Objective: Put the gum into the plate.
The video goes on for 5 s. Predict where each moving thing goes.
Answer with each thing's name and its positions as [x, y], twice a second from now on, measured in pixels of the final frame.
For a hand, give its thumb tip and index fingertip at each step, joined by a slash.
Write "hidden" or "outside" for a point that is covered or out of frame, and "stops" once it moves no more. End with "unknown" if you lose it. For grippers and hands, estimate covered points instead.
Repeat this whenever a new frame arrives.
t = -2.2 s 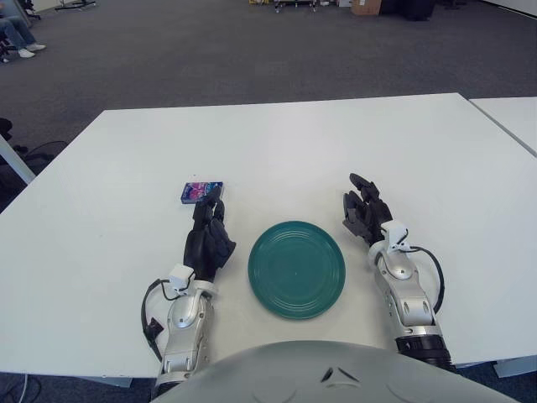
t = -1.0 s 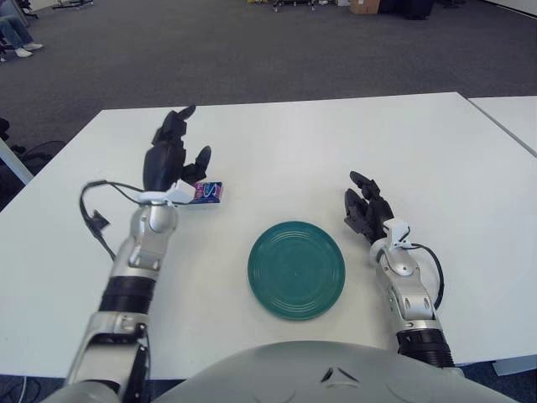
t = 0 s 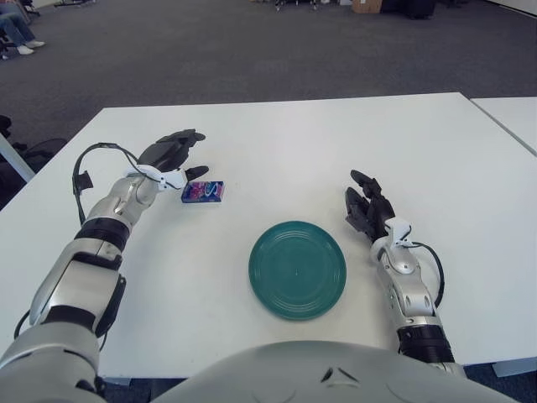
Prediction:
blue and pink gum pack: [202, 192] [202, 192] [202, 192] [203, 192] [207, 193] [206, 194] [202, 195] [198, 195] [195, 196] [189, 196] [180, 196]
left robot hand: [209, 169]/[206, 137] [211, 178]/[212, 148] [216, 187]/[221, 159] [225, 197]/[225, 173] [228, 202]/[228, 174] [228, 204]/[227, 176] [220, 205]/[221, 181] [214, 206]/[217, 183] [209, 208]/[215, 184] [202, 204]/[210, 181] [192, 191]/[201, 173]
right robot hand: [347, 189]/[352, 171] [349, 188]/[352, 171] [349, 188]/[352, 171] [350, 188]/[352, 171] [350, 187]/[352, 171] [351, 187]/[355, 171] [354, 185]/[358, 169] [357, 185]/[363, 169] [362, 185]/[368, 169] [363, 185]/[369, 168] [359, 183]/[365, 167]

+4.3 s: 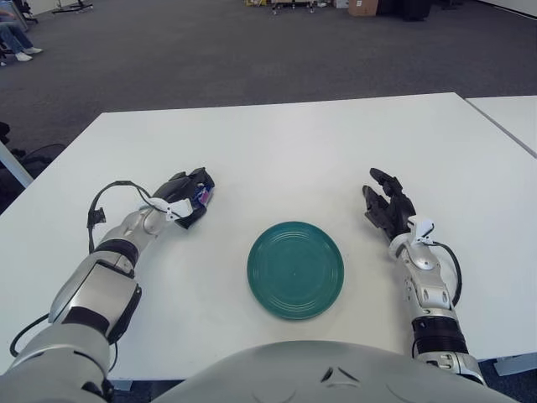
blue and pink gum pack: [193, 196] [183, 196] [174, 196] [166, 196] stops
left robot hand: [206, 209]/[213, 185] [196, 196]/[205, 176] [186, 183]/[196, 168] [180, 173]/[191, 161] [185, 173]/[198, 163] [191, 172]/[204, 164] [193, 173]/[205, 163] [183, 175]/[181, 153] [176, 182]/[166, 150] [178, 192]/[168, 156] [183, 197]/[175, 158]
right robot hand: [364, 186]/[371, 169] [360, 184]/[367, 168] [356, 183]/[362, 166] [353, 181]/[359, 165] stops

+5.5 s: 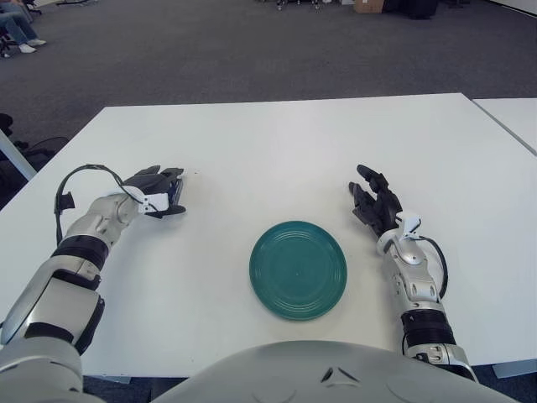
left robot hand: [185, 210]/[184, 170] [187, 217]/[190, 177] [184, 218]/[184, 182] [180, 220]/[182, 184] [181, 218]/[181, 184] [181, 210]/[179, 188] [178, 208]/[177, 194] [178, 208]/[176, 197] [178, 208]/[175, 201] [171, 207]/[170, 196] [152, 182]/[160, 169]
right robot hand: [351, 182]/[357, 166] [351, 182]/[357, 166] [352, 182]/[359, 166] [354, 181]/[361, 165] [358, 180]/[365, 164] [361, 179]/[367, 163] [363, 177]/[370, 161] stops

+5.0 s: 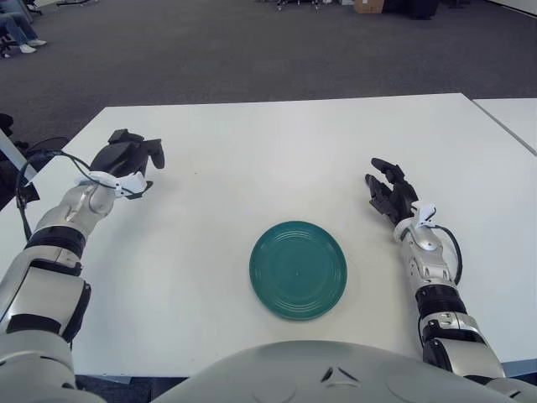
left robot hand: [152, 182]/[160, 169] [159, 179]/[175, 165] [173, 172]/[191, 168] [187, 172]/[208, 171] [201, 176]/[224, 174] [215, 181]/[241, 177] [203, 173]/[228, 167] [184, 168]/[202, 156] [178, 171]/[171, 147] [162, 182]/[145, 155] [156, 195]/[138, 164]

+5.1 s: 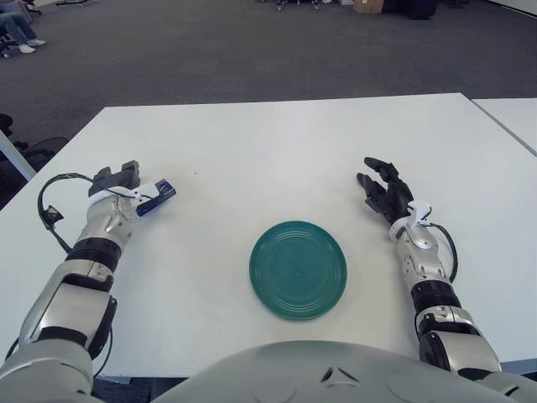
blue and pink gum pack: [154, 197] [154, 197] [153, 198] [153, 199] [154, 199] [152, 200] [150, 202] [149, 204] [148, 201] [146, 189] [154, 169]
left robot hand: [156, 197]/[138, 166] [165, 201]/[147, 174] [171, 209]/[156, 182] [174, 211]/[159, 184] [176, 208]/[159, 184] [172, 208]/[158, 186] [166, 209]/[157, 188] [161, 210]/[156, 188] [162, 206]/[157, 185] [161, 192]/[155, 174] [168, 171]/[164, 151]

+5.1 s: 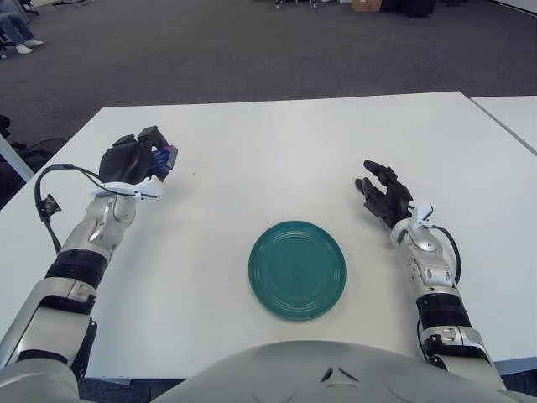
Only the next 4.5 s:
blue and pink gum pack: [155, 165] [176, 164] [205, 166] [243, 174] [265, 178] [286, 194] [296, 216] [297, 233] [293, 247] [289, 254]
left robot hand: [169, 166]/[166, 146] [190, 167]/[189, 146] [218, 171]/[220, 149] [253, 182]/[261, 160] [273, 189]/[285, 166] [290, 207]/[309, 185] [298, 226]/[320, 207] [297, 241]/[321, 225] [290, 255]/[317, 242] [286, 262]/[314, 249]

